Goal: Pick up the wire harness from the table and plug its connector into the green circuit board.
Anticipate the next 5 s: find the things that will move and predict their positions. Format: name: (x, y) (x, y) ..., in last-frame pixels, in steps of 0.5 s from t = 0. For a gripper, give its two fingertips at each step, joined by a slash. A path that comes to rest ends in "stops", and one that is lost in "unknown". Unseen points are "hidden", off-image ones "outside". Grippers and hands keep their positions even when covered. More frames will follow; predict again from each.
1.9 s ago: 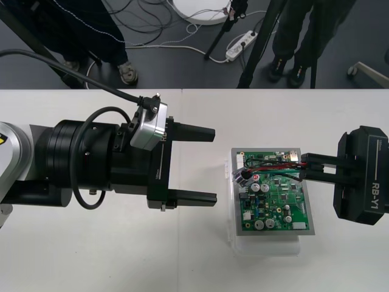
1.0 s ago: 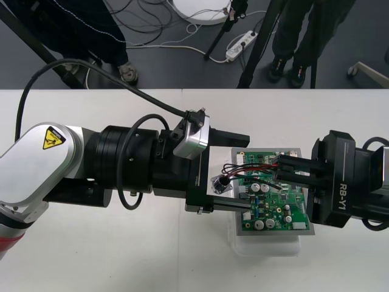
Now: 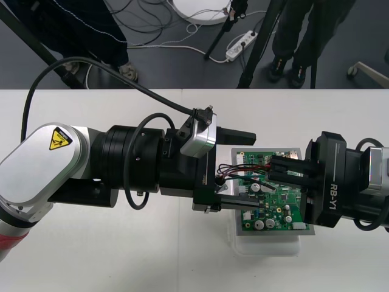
wire harness: (242, 175) (241, 174) (239, 174) (239, 174) (240, 174) (240, 174) (241, 175) (241, 175) (224, 159) (190, 155) (173, 170)
robot's left gripper: (253, 206)/(251, 149) (253, 206)/(252, 149) (255, 205)/(254, 147) (256, 203)/(255, 148) (256, 173)/(256, 170) (255, 171)/(255, 170) (255, 171)/(255, 170) (255, 171)/(255, 170) (234, 150)/(234, 149) (195, 142)/(195, 141) (175, 161)/(175, 160)
robot's right gripper: (265, 169)/(267, 161) (263, 166)/(264, 159) (260, 168)/(261, 160) (260, 168)/(261, 160) (260, 167)/(261, 160) (259, 167)/(261, 160) (257, 180)/(263, 146) (254, 195)/(265, 132) (254, 195)/(265, 132) (269, 205)/(273, 144) (307, 218)/(306, 161)

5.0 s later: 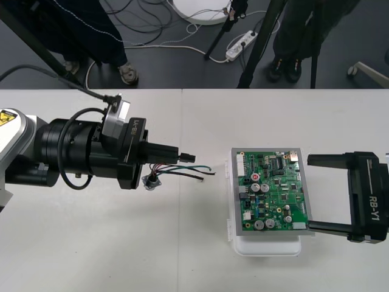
wire harness: (173, 170) (170, 184) (175, 190) (181, 196) (189, 199) (196, 203) (201, 206) (204, 206) (206, 204) (208, 202) (210, 200)
robot's left gripper: (175, 161)/(175, 160) (173, 177)/(173, 176) (177, 185)/(177, 184) (184, 191)/(184, 190) (193, 197)/(193, 196) (200, 202)/(200, 201) (207, 207)/(207, 206) (210, 205)/(210, 205) (212, 201)/(212, 200) (219, 200)/(219, 199) (220, 199)/(220, 198)
robot's right gripper: (307, 218)/(306, 161) (350, 231)/(344, 180) (377, 234)/(369, 188) (381, 237)/(373, 192) (352, 227)/(346, 186) (344, 215)/(339, 176) (331, 213)/(326, 174) (321, 216)/(315, 178) (316, 212)/(310, 175) (311, 213)/(305, 175) (309, 213)/(303, 176)

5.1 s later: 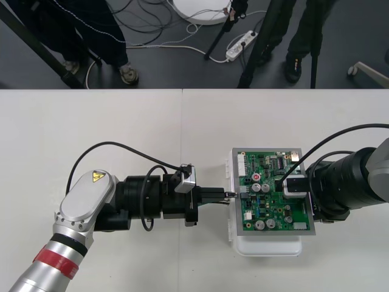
robot's left gripper: (221, 199)/(220, 198) (223, 200)/(223, 199) (223, 200)/(223, 199) (223, 199)/(223, 198) (223, 199)/(223, 199) (223, 201)/(223, 200) (223, 200)/(223, 200) (224, 199)/(224, 198) (226, 200)/(226, 199) stops

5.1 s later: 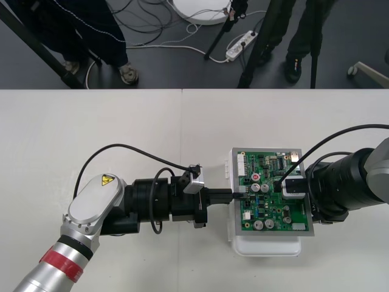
robot's left gripper: (228, 200)/(228, 199) (230, 203)/(228, 195) (232, 215)/(225, 179) (220, 213)/(214, 177) (178, 211)/(177, 175) (121, 201)/(128, 160) (75, 192)/(90, 146) (46, 195)/(71, 142) (47, 195)/(71, 142) (48, 197)/(71, 145) (48, 198)/(71, 147)
robot's right gripper: (307, 215)/(302, 177) (307, 215)/(301, 177) (307, 214)/(301, 177) (319, 215)/(313, 177) (337, 206)/(326, 168) (337, 194)/(321, 152) (367, 181)/(355, 134) outside/(383, 142) outside/(386, 154) outside outside

